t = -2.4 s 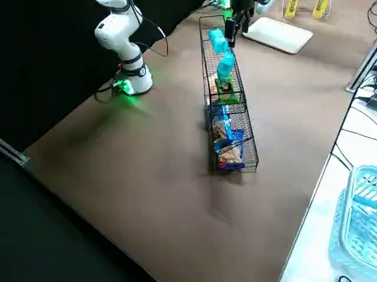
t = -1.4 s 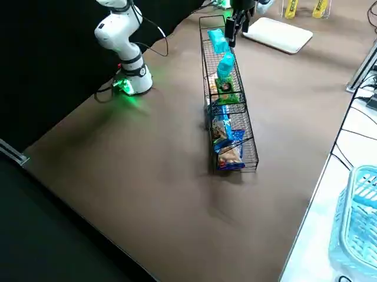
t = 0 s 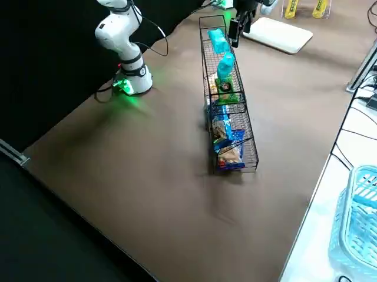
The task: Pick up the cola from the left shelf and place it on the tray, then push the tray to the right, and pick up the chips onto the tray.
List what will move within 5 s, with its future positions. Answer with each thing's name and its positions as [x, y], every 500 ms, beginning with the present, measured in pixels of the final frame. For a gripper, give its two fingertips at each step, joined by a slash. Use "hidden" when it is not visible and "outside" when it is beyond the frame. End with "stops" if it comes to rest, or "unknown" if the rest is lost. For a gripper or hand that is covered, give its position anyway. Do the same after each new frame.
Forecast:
red cola bottle: hidden hidden hidden hidden hidden hidden hidden [302, 3] [294, 10] [286, 18] [282, 21]
left gripper: [234, 46]/[247, 32] [234, 47]/[247, 33] [235, 48]/[247, 34] [237, 45]/[249, 30] [239, 43]/[249, 28] [239, 43]/[248, 28] [238, 46]/[242, 31] [235, 51]/[237, 35] [231, 60]/[232, 44] [226, 69]/[228, 53] [224, 73]/[226, 57]

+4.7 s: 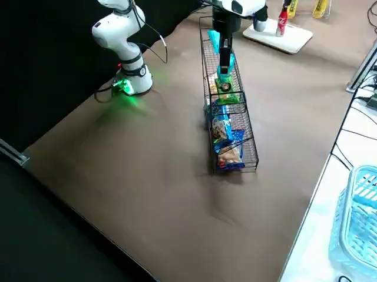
teal chips bag: [226, 66] [226, 66] [225, 66] [223, 66] [222, 64] [221, 62] [222, 45] [229, 34] [238, 25] [246, 17] [250, 21]
left gripper: [224, 73]/[226, 57] [224, 72]/[226, 57] [224, 71]/[226, 59] [224, 70]/[226, 61] [223, 68]/[224, 59] [221, 65]/[222, 57] [222, 46]/[224, 39] [229, 34]/[231, 28] [238, 26]/[240, 21] [246, 18]/[249, 14] [249, 22]/[252, 18]
right gripper: [283, 7]/[287, 8] [284, 3]/[295, 4] outside outside outside [304, 11]/[306, 11] [299, 19]/[301, 20] [295, 24]/[298, 24] [293, 25]/[295, 26] [291, 27]/[293, 28] [290, 28]/[292, 29]

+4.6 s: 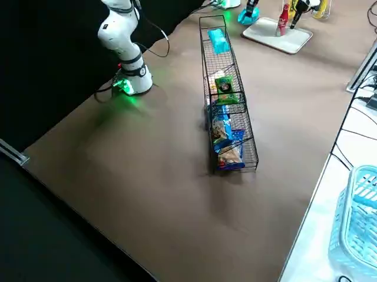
red cola bottle: [283, 21] [283, 23] [281, 27] [275, 33] [269, 39] [263, 44] [257, 48] [256, 48] stops
white rectangular tray: [277, 35] [278, 37] [276, 42] [270, 48] [265, 55] [259, 60] [253, 64] [252, 64] stops
teal chips bag: [248, 16] [250, 22] [252, 27] [252, 29] [252, 32] [250, 36] [249, 41] [249, 49] [250, 56] [249, 61] [247, 65]
left gripper: [248, 16]/[250, 12] [250, 23]/[252, 19] [251, 28]/[253, 24] [251, 30]/[252, 26] [251, 33]/[251, 28] [250, 38]/[249, 34] [249, 44]/[247, 40] [250, 51]/[248, 48] [252, 58]/[249, 55] [252, 64]/[248, 60] [251, 66]/[247, 62]
right gripper: [291, 28]/[293, 28] [290, 29]/[292, 29] [288, 32]/[290, 32] [283, 37]/[285, 38] [278, 43]/[280, 43] [273, 48]/[274, 48] [268, 51]/[270, 51] [275, 42]/[277, 43] [283, 34]/[284, 34] [286, 29]/[288, 30] outside

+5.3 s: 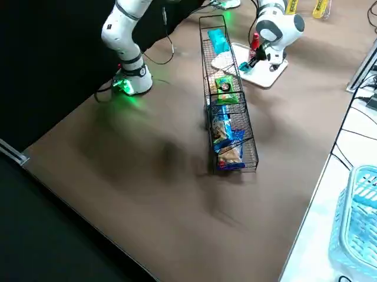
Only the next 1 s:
left gripper: [250, 68]/[246, 63] [257, 59]/[253, 55] [264, 51]/[260, 46]

